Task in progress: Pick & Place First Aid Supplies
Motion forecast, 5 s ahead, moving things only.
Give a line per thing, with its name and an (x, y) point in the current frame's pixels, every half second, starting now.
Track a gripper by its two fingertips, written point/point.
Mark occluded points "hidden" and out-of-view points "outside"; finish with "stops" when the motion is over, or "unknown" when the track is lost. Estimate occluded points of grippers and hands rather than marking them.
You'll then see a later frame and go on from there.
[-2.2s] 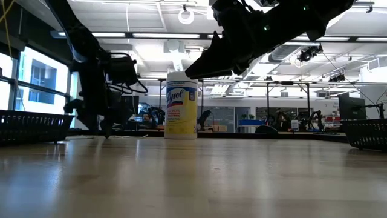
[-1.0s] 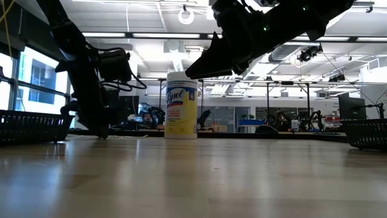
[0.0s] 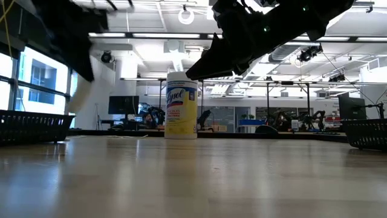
white wrapped bandage: (79, 96) (21, 98) (30, 110) hidden hidden hidden hidden hidden hidden hidden hidden
white wrapped bandage: (114, 137) (114, 137) (114, 137) (114, 137) (114, 137) (114, 137) (112, 136) (106, 136) (100, 116) (44, 85) (41, 95)
robot's left gripper: (96, 73)/(96, 73) (40, 65)/(40, 65) (52, 84)/(53, 84) (68, 87)/(74, 89) (113, 109)/(118, 110) (113, 126)/(118, 127) (113, 129)/(117, 130) (115, 129)/(115, 129) (106, 98)/(106, 98) (55, 48)/(55, 48) (39, 67)/(39, 67)

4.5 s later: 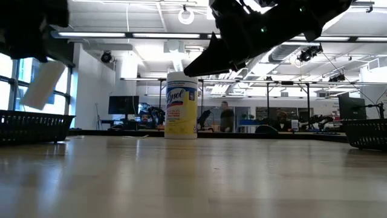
white wrapped bandage: (44, 85) (41, 95) (39, 105) (36, 113) hidden hidden hidden hidden hidden hidden hidden
white wrapped bandage: (135, 137) (135, 137) (135, 137) (135, 137) (135, 137) (135, 137) (135, 137) (135, 137) (135, 136) (132, 135) (104, 121)
robot's left gripper: (55, 48)/(55, 48) (39, 67)/(39, 67) (32, 83)/(32, 83) (41, 87)/(41, 87) (75, 64)/(79, 65) (120, 69)/(127, 70) (136, 103)/(144, 105) (138, 123)/(146, 126) (140, 126)/(146, 129) (139, 129)/(139, 130) (133, 102)/(133, 102)
robot's right gripper: (186, 72)/(189, 74) (185, 71)/(188, 72) (185, 71)/(188, 72) (185, 70)/(188, 72) (185, 71)/(188, 73) (188, 78)/(189, 79) (192, 81)/(193, 82) stops

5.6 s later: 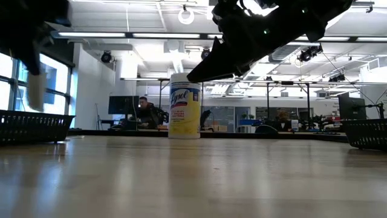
white wrapped bandage: (36, 91) (14, 102) hidden hidden hidden hidden hidden hidden hidden hidden hidden
white wrapped bandage: (74, 137) (74, 137) (74, 137) (74, 137) (74, 137) (75, 137) (76, 137) (77, 137) (78, 137) (82, 129) (82, 95)
robot's left gripper: (47, 62)/(47, 62) (25, 84)/(22, 84) (42, 66)/(36, 63) (74, 74)/(82, 75) (85, 108)/(95, 109) (71, 123)/(80, 125) (75, 124)/(83, 125) (83, 124)/(91, 126) (86, 130)/(89, 131) (93, 127)/(94, 127) (107, 71)/(107, 71)
robot's right gripper: (189, 78)/(192, 80) (189, 78)/(192, 80) (187, 74)/(189, 75) (185, 70)/(187, 72) (184, 74)/(188, 75) (185, 81)/(188, 83) (184, 83)/(187, 85) (171, 109)/(174, 111) stops

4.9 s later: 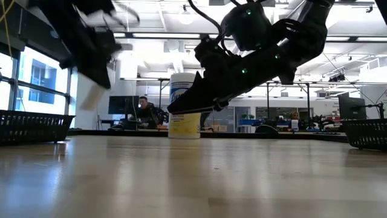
white wrapped bandage: (93, 97) (38, 89) hidden hidden hidden hidden hidden hidden hidden hidden hidden
robot's left gripper: (109, 81)/(109, 81) (65, 67)/(65, 67) (47, 93)/(48, 93) (55, 65)/(56, 60) outside outside outside outside outside (43, 55)/(43, 55) (67, 65)/(67, 65)
robot's right gripper: (170, 108)/(172, 111) (170, 108)/(173, 109) (166, 100)/(170, 102) (166, 99)/(169, 101) (166, 99)/(169, 101) (165, 94)/(169, 96) (165, 94)/(169, 96) (166, 94)/(170, 96) stops

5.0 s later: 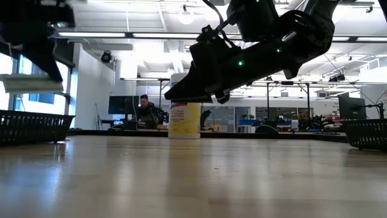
robot's left gripper: (67, 65)/(67, 65) (48, 96)/(49, 96) (59, 87)/(59, 88) (88, 69)/(88, 68) (76, 74)/(75, 72) (88, 68)/(87, 66) (105, 66)/(105, 65) (104, 34)/(103, 30) (100, 18)/(98, 13) (95, 26)/(93, 22) (94, 26)/(91, 22)
robot's right gripper: (167, 95)/(172, 98) (167, 97)/(172, 99) (172, 91)/(176, 93) (207, 91)/(209, 89) (215, 77)/(217, 71) (223, 47)/(226, 45) (230, 24)/(226, 27) (231, 28)/(230, 31) (269, 32)/(266, 36) (295, 23)/(288, 29) (295, 24)/(288, 30)

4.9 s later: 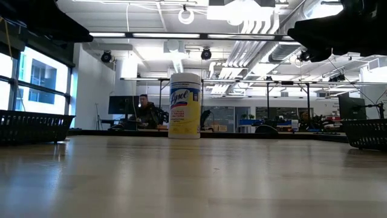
white wrapped bandage: (58, 140) (58, 140) (58, 140) (58, 140) (58, 140) (58, 140) (58, 140) (58, 140) (60, 140) (61, 139) (77, 138)
robot's left gripper: (94, 27)/(91, 22) (96, 27)/(94, 22) (103, 26)/(103, 22) (105, 62)/(108, 59) (75, 92)/(81, 92) (62, 107)/(68, 108) (60, 109)/(67, 110) (60, 124)/(67, 126) (57, 124)/(65, 126) (57, 130)/(64, 132) (93, 123)/(99, 124)
robot's right gripper: (295, 24)/(288, 30) (295, 24)/(288, 30) (295, 24)/(288, 30) (295, 24)/(288, 30) (293, 27)/(287, 33) (292, 34)/(286, 38) stops

